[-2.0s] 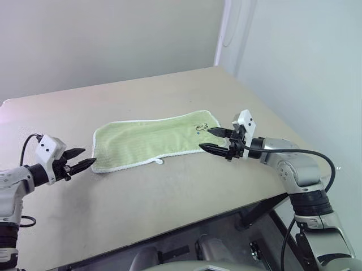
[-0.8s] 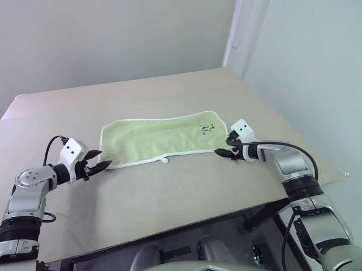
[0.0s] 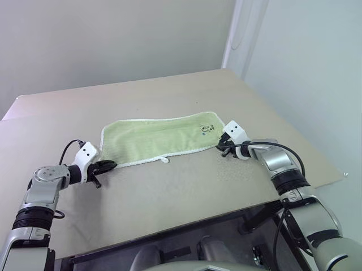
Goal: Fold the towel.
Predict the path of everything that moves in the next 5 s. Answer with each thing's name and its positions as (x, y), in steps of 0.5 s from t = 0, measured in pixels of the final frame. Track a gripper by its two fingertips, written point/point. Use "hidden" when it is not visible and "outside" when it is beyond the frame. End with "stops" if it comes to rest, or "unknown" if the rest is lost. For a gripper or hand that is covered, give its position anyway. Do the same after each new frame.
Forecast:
light green towel: (161, 138) (161, 137) (160, 138) (160, 138) (160, 138) (158, 119) (158, 103) (160, 129) (162, 155) (161, 164) (160, 158)
left gripper: (116, 163)/(117, 165) (118, 163)/(118, 164) (118, 162)/(118, 164) (119, 165)/(120, 167) (119, 167)/(120, 169) (107, 122)/(107, 124) (92, 90)/(92, 92) (85, 128)/(85, 130) (78, 167)/(79, 169) (83, 170)/(84, 172) (96, 151)/(97, 153)
right gripper: (218, 145)/(216, 147) (225, 138)/(224, 139) (225, 136)/(224, 138) (225, 137)/(224, 139) (225, 137)/(224, 139) (223, 107)/(223, 109) (224, 82)/(223, 84) (230, 125)/(229, 128) (237, 167)/(234, 171) (235, 172)/(232, 177) (226, 152)/(224, 155)

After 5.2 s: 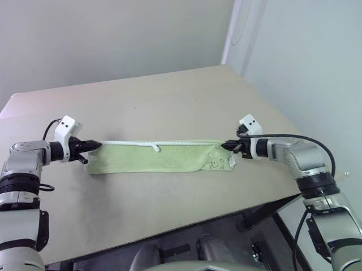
light green towel: (160, 156) (161, 156) (159, 157) (156, 157) (153, 158) (153, 158) (167, 155) (179, 153) (165, 155) (158, 157) (156, 157)
left gripper: (101, 143)/(102, 145) (101, 137)/(111, 145) (119, 145)/(128, 159) (131, 158)/(138, 176) (132, 160)/(139, 177) (133, 156)/(140, 174) (131, 154)/(139, 171) (130, 151)/(139, 168) (129, 150)/(138, 166) (124, 149)/(134, 163) (115, 146)/(127, 156)
right gripper: (223, 144)/(221, 146) (229, 139)/(227, 145) (231, 144)/(237, 153) (225, 154)/(229, 167) (217, 151)/(223, 167) (211, 147)/(217, 160) (227, 147)/(229, 149) (229, 143)/(230, 144) (191, 148)/(191, 149) (175, 152)/(172, 157) (177, 143)/(167, 154)

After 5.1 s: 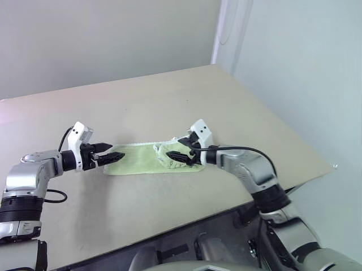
light green towel: (156, 158) (158, 157) (160, 157) (163, 156) (157, 156) (156, 154) (162, 154) (167, 153) (173, 153) (173, 155) (174, 157)
left gripper: (113, 146)/(125, 154) (115, 150)/(124, 156) (120, 154)/(125, 158) (126, 159)/(126, 160) (120, 158)/(120, 159) (124, 147)/(124, 148) (144, 142)/(144, 143) (166, 145)/(167, 146) (189, 147)/(189, 149) (175, 139)/(180, 148) (166, 142)/(173, 156)
right gripper: (177, 141)/(166, 154) (179, 136)/(166, 148) (182, 131)/(169, 141) (186, 125)/(172, 134) (191, 125)/(177, 134) (198, 126)/(184, 136) (207, 129)/(192, 137) (217, 132)/(201, 139) (227, 135)/(210, 141) (214, 138)/(199, 146) (198, 145)/(185, 156)

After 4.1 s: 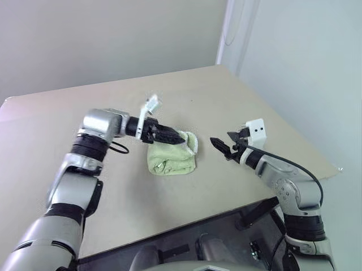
light green towel: (173, 153) (174, 155) (175, 157) (175, 157) (176, 156) (177, 156) (177, 156) (184, 116) (213, 139) (209, 142) (206, 144)
left gripper: (182, 137)/(185, 141) (173, 140)/(178, 149) (165, 143)/(172, 158) (156, 141)/(164, 157) (144, 145)/(152, 160) (140, 145)/(148, 161) (137, 145)/(147, 160) (138, 143)/(148, 159) (139, 142)/(149, 158) (137, 142)/(147, 157) (136, 142)/(146, 157)
right gripper: (227, 133)/(210, 138) (211, 139)/(196, 148) (195, 146)/(182, 158) (183, 135)/(172, 149) (177, 148)/(169, 168) (179, 156)/(173, 177) (179, 163)/(177, 169) (191, 115)/(188, 118) (214, 146)/(212, 148) (209, 141)/(204, 146) (205, 137)/(195, 144)

